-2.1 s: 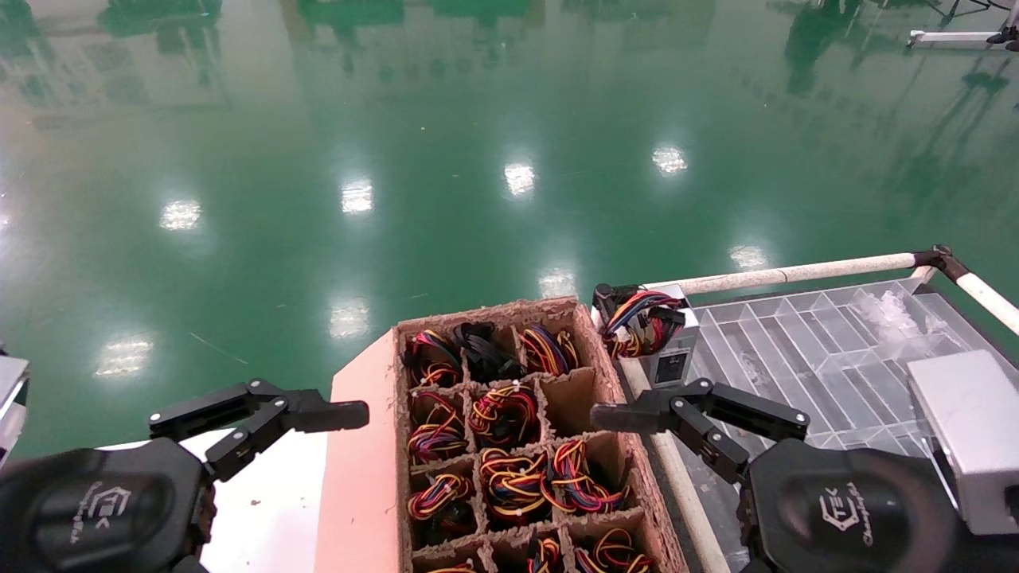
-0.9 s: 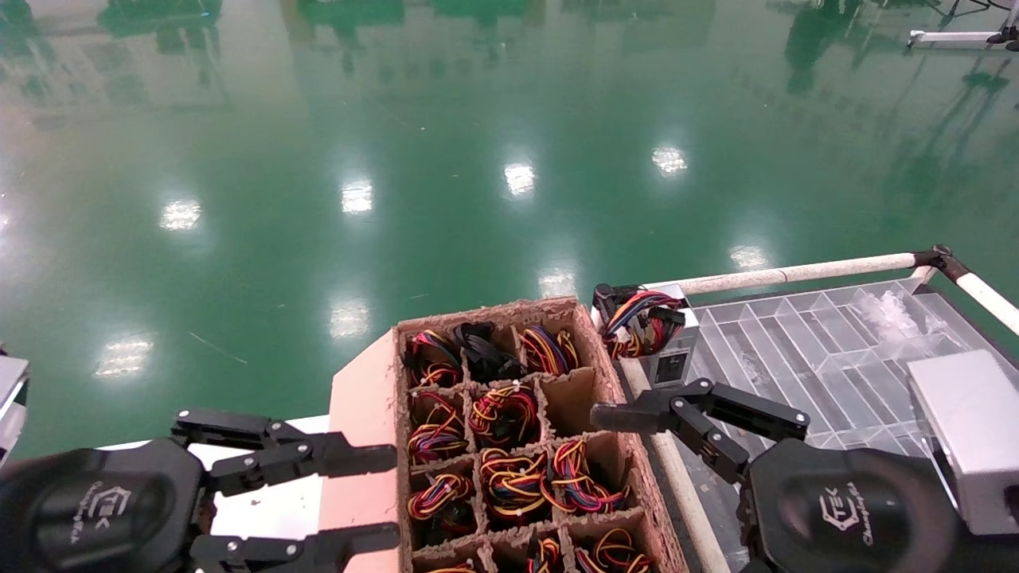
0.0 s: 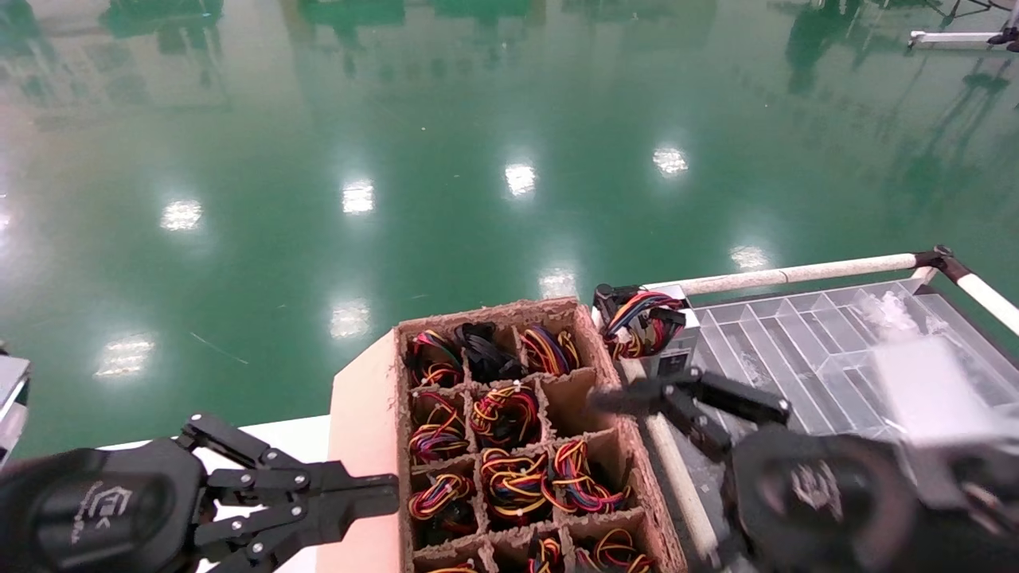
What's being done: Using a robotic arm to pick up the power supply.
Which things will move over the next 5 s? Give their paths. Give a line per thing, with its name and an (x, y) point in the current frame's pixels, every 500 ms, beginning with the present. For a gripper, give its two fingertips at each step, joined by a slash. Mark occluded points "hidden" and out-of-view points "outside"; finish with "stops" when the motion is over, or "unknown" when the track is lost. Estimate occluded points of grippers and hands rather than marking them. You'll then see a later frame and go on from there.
grey power supply with coloured cables: (548, 364) (548, 364) (548, 364) (548, 364) (548, 364) (548, 364) (562, 327) (580, 281) (599, 234) (730, 249) (771, 318)
robot's left gripper: (395, 496)/(395, 486) (393, 511)/(394, 472) (382, 552)/(385, 441) outside/(371, 419) outside/(366, 413) stops
robot's right gripper: (590, 529)/(604, 410) (569, 435)/(593, 362) (559, 396)/(583, 337) (547, 381)/(569, 330) (538, 358)/(554, 324) (544, 348)/(551, 335) (547, 325)/(549, 322) (565, 245)/(566, 243) (646, 133)/(648, 130) (771, 138)/(773, 134) (810, 204)/(813, 201)

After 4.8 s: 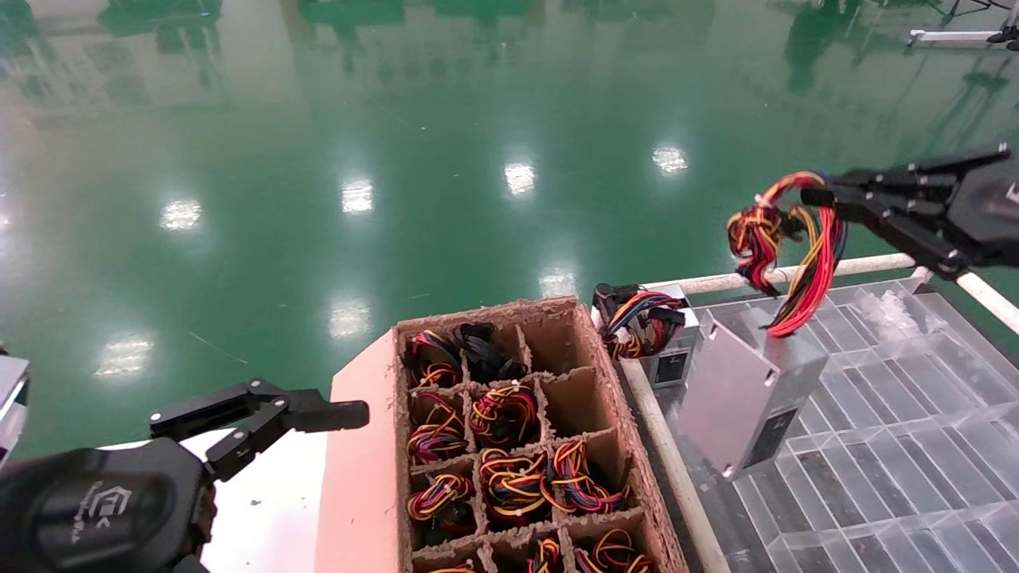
grey power supply with coloured cables: (761, 341) (785, 285) (728, 365) (720, 349) (725, 344) (702, 343) (679, 342) (680, 351) (696, 367) (712, 382) (696, 384)
robot's right gripper: (805, 186)/(808, 183) (805, 223)/(808, 221) (764, 257)/(767, 255) (746, 263)/(748, 260) (758, 252)/(760, 250) (735, 260)/(738, 258) (693, 266)/(695, 264) (702, 279)/(704, 277) (732, 295)/(735, 293) (745, 303)/(748, 301) (746, 304)/(752, 301)

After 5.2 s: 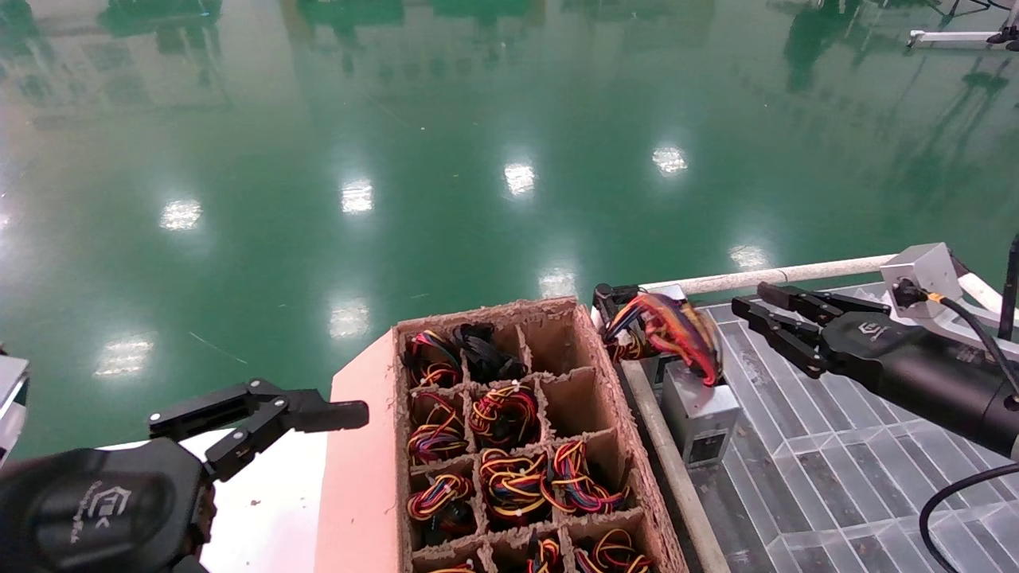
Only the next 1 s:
robot's right gripper: (743, 306)/(754, 300) (711, 317)/(739, 296) (665, 349)/(701, 303)

